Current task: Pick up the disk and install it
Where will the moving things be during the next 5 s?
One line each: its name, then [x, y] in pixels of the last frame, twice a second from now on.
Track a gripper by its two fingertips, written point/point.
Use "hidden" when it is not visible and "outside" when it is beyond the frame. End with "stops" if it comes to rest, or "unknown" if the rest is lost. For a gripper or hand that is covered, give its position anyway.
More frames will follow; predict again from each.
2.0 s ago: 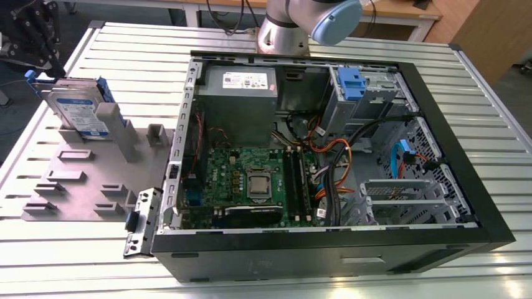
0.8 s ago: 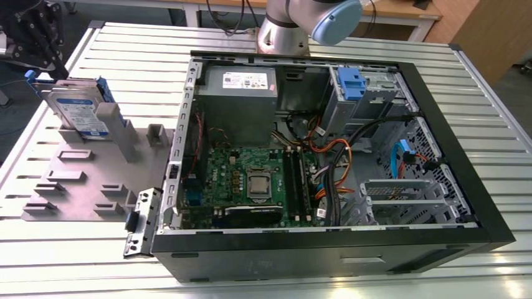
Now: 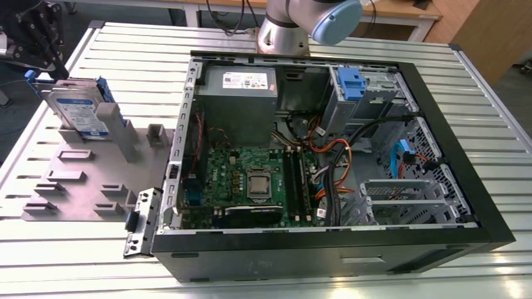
black two-finger gripper: [64, 82]/[66, 79] [64, 82]/[66, 78] [63, 81]/[66, 78] [63, 81]/[66, 77] [62, 82]/[66, 76] [59, 85]/[68, 72] [55, 88]/[70, 68] [57, 91]/[72, 70] [59, 94]/[74, 73] [61, 97]/[76, 76] [64, 99]/[78, 79]

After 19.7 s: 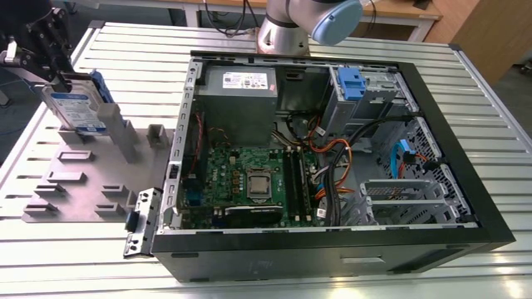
hard disk in blue caddy: [76, 102] [76, 102] [75, 102] [75, 100] [74, 99] [73, 98] [73, 97] [72, 96] [72, 95] [70, 91] [68, 88]
black two-finger gripper: [63, 91]/[69, 81] [63, 91]/[69, 81] [63, 91]/[69, 81] [62, 89]/[67, 79] [61, 88]/[66, 78] [60, 87]/[66, 77] [59, 86]/[65, 76] [58, 84]/[64, 74] [58, 83]/[63, 73] [55, 80]/[61, 70] [52, 75]/[58, 65]

